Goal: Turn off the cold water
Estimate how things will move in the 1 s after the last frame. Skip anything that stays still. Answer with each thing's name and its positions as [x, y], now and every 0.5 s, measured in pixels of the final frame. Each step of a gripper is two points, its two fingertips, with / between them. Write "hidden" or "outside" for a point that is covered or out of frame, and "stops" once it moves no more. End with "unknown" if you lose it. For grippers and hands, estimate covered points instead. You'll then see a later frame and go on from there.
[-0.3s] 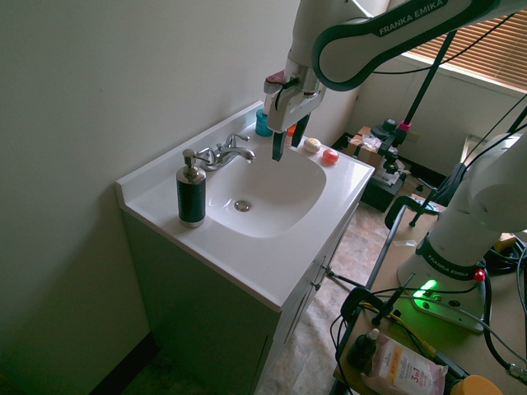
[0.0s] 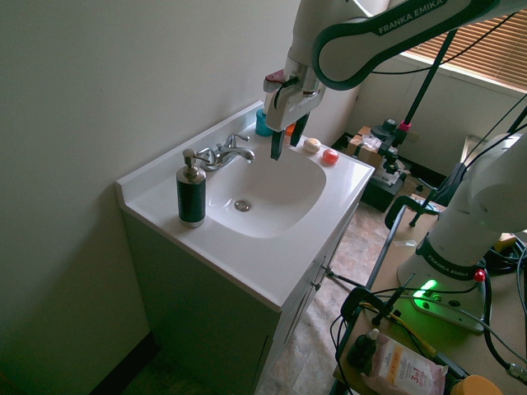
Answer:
robot gripper: [275, 159]/[293, 146] [246, 136]/[269, 125] [241, 141]/[263, 130]

